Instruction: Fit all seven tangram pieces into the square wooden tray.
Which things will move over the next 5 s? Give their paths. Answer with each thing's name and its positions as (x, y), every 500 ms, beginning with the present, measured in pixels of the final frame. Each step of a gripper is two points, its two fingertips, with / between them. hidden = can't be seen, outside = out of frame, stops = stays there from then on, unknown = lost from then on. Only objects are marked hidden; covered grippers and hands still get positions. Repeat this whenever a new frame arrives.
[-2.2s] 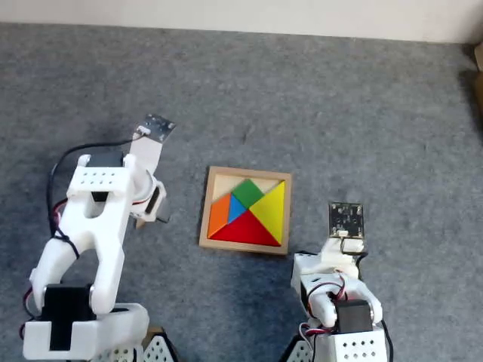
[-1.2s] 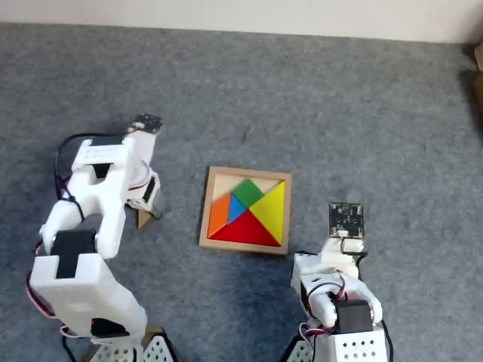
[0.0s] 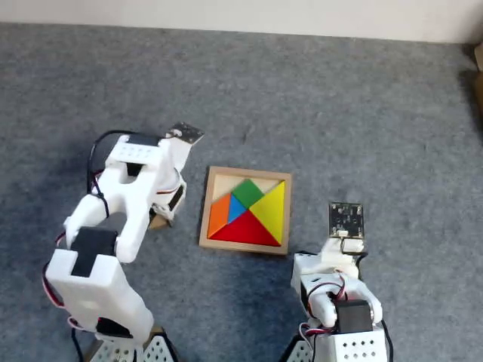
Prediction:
small tan wooden triangle: (156, 219) hidden hidden (257, 176) (265, 187) (266, 206) (266, 205) (266, 194) (266, 188) (266, 183) (266, 183)
left gripper: (171, 225)/(152, 213) (180, 186)/(164, 173) (215, 183)/(205, 167) (250, 179)/(247, 162) (265, 189)/(264, 172) (266, 203)/(265, 186) (266, 204)/(262, 188) (266, 198)/(259, 181) (265, 187)/(256, 171) (256, 178)/(242, 163) (214, 176)/(189, 167)
right gripper: (317, 271)/(337, 272) (317, 271)/(337, 272) (324, 270)/(343, 273) (331, 268)/(350, 274) stops

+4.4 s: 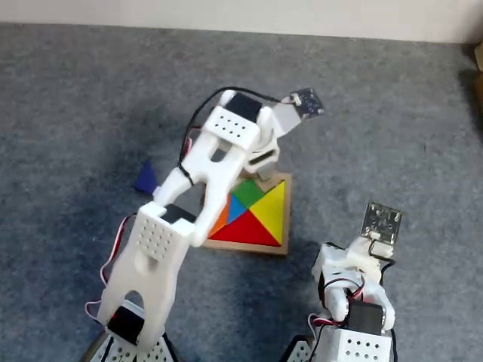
purple triangle: (148, 182) (148, 182) (148, 182) (148, 182) (148, 182) (148, 182) (150, 184) (151, 184) (153, 185) (176, 186) (214, 186)
left gripper: (265, 179)/(253, 162) (223, 177)/(200, 167) (181, 174)/(147, 171) (165, 179)/(126, 177) (166, 184)/(129, 181) (168, 188)/(131, 184) (170, 193)/(133, 187) (169, 193)/(139, 186) (168, 192)/(142, 184) (190, 193)/(167, 183) (227, 195)/(205, 183)

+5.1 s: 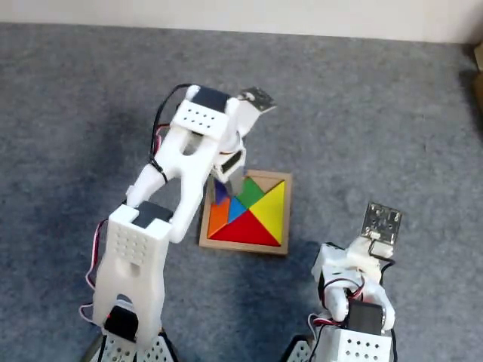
left gripper: (235, 195)/(213, 183) (228, 189)/(208, 176) (222, 182)/(203, 170) (215, 176)/(196, 165) (198, 176)/(178, 166) (174, 203)/(155, 195) (157, 237)/(138, 231) (147, 260)/(129, 256) (145, 270)/(128, 266) (141, 275)/(124, 272) (136, 275)/(119, 273)

